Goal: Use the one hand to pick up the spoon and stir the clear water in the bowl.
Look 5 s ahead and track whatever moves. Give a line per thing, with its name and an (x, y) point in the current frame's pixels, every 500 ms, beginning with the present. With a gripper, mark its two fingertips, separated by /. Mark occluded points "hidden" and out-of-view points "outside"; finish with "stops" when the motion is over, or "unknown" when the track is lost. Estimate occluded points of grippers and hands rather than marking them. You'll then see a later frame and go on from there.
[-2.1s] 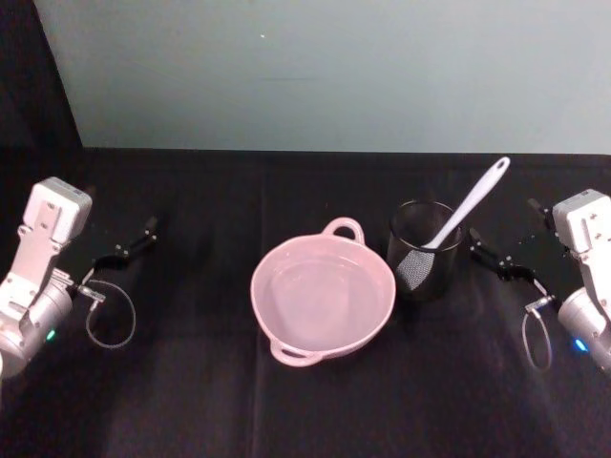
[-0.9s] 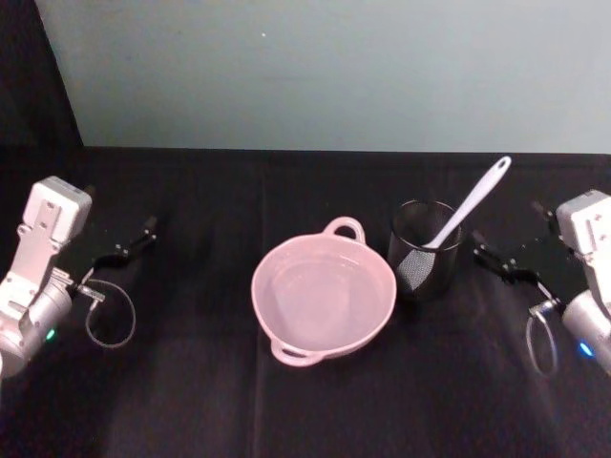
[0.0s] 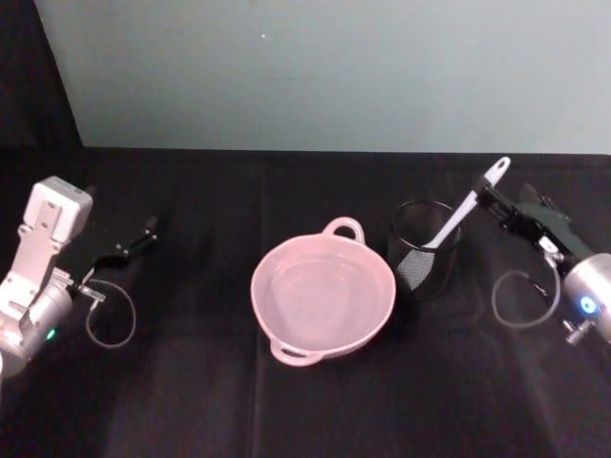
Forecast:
white silicone spoon: (450, 227) (450, 227) (450, 216) (451, 205) (436, 156) (432, 147) (433, 146) (335, 179) (313, 201) (323, 205) (330, 214)
robot's right gripper: (476, 184)/(521, 190) (471, 172)/(502, 183) (482, 173)/(496, 178) (487, 148)/(493, 149) (451, 94)/(458, 91) (440, 80)/(447, 77) (441, 81)/(448, 78) (335, 107)/(342, 102) (285, 189)/(292, 184) (282, 176)/(288, 171) (343, 153)/(349, 149)

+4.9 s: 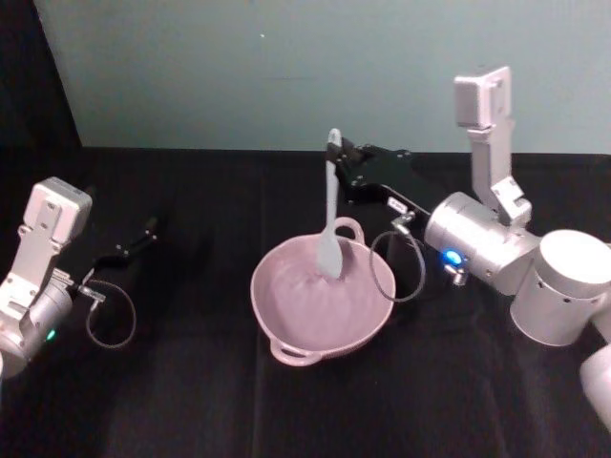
white silicone spoon: (331, 209) (327, 234) (305, 233) (304, 227) (343, 223) (295, 244) (279, 232) (339, 210) (339, 231) (278, 247) (298, 233)
robot's right gripper: (331, 151)/(338, 148) (330, 180)/(337, 176) (274, 191)/(281, 186) (306, 158)/(312, 154) (351, 161)/(358, 158) (281, 197)/(287, 191) (268, 174)/(274, 169) (338, 153)/(345, 150) (336, 176)/(342, 172) (263, 192)/(269, 187) (283, 172)/(290, 168)

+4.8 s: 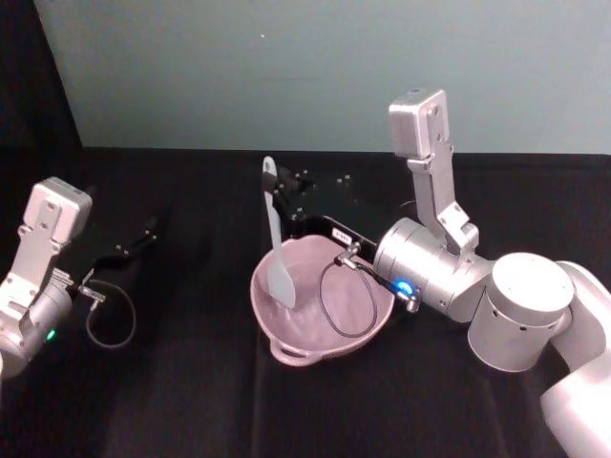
white silicone spoon: (277, 238) (329, 226) (354, 230) (297, 249) (289, 235) (334, 218) (325, 229) (298, 240) (305, 220) (342, 216) (323, 234)
robot's right gripper: (265, 181)/(272, 177) (333, 159)/(340, 156) (356, 173)/(362, 169) (291, 200)/(298, 195) (274, 178)/(280, 173) (335, 157)/(342, 154) (348, 173)/(355, 170) (289, 186)/(295, 182) (285, 164)/(291, 159) (349, 156)/(356, 152) (314, 187)/(320, 182)

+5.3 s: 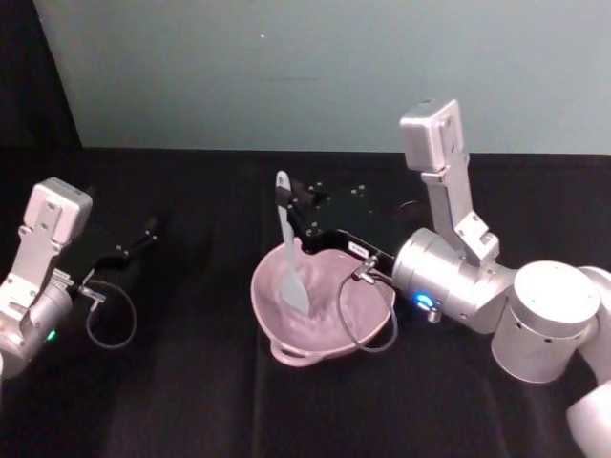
white silicone spoon: (290, 248) (305, 226) (311, 223) (296, 236) (281, 248) (284, 238) (293, 235) (325, 233) (310, 247) (326, 206) (386, 184)
robot's right gripper: (280, 195)/(286, 190) (291, 168)/(297, 164) (343, 161)/(349, 157) (319, 188)/(325, 183) (269, 193)/(276, 188) (275, 182)/(281, 177) (281, 177)/(287, 173) (328, 177)/(334, 173) (291, 204)/(298, 198) (322, 132)/(329, 126) (410, 82)/(418, 77)

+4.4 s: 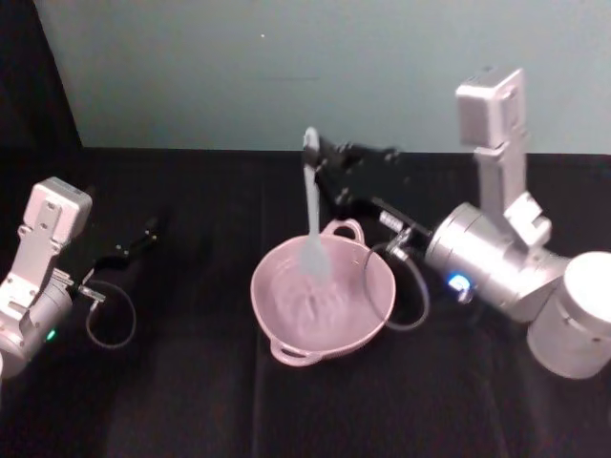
white silicone spoon: (314, 210) (374, 188) (433, 166) (438, 199) (432, 209) (432, 215) (439, 219) stops
robot's right gripper: (309, 150)/(316, 144) (394, 80)/(402, 75) (440, 106)/(448, 102) (450, 138)/(457, 136) (452, 147)/(458, 147) (458, 154)/(463, 154) (464, 158)/(478, 160) (472, 184)/(504, 188) (504, 224)/(560, 205) (505, 217)/(564, 192) (492, 234)/(548, 210)

